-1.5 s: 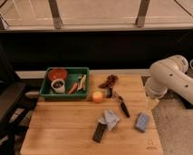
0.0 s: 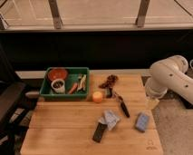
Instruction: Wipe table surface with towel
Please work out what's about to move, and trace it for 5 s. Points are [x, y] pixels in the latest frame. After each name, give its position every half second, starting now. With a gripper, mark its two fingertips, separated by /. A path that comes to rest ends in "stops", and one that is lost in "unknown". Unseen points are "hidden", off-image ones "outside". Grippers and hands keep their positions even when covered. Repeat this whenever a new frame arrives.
light blue-gray towel: [110, 120] [110, 120] [110, 120] [110, 120] [110, 120] [110, 120] [109, 120] [111, 120] [111, 120] [106, 118] [95, 118]
robot's right gripper: [148, 110]/[144, 92] [148, 110]/[144, 92] [144, 111]/[137, 94] [126, 118]/[118, 100] [116, 128]/[106, 111] [110, 131]/[101, 115] [112, 126]/[105, 113] [115, 121]/[112, 116] [115, 121]/[112, 116] [109, 118]/[106, 113] [98, 117]/[94, 112]

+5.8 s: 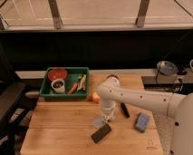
light blue-gray towel: [103, 121] [100, 112] [90, 116] [95, 117] [105, 114] [99, 114] [91, 117] [93, 122] [102, 118] [107, 115] [93, 117]
robot's right gripper: [106, 122]/[103, 118] [104, 112]/[100, 108] [92, 115]/[88, 111] [97, 120]/[93, 116] [111, 114]/[107, 110] [108, 112]/[104, 109] [94, 116]/[90, 113] [96, 122]/[92, 118] [111, 119]/[107, 115] [111, 113]/[107, 109] [96, 115]/[92, 111]

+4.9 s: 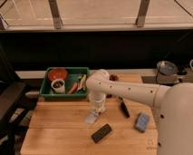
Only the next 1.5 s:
light blue-gray towel: [95, 116] [93, 120] [101, 120] [108, 117]
robot's right gripper: [99, 114]/[94, 110] [94, 120]/[89, 117] [107, 120]/[102, 116] [109, 114]/[105, 110]

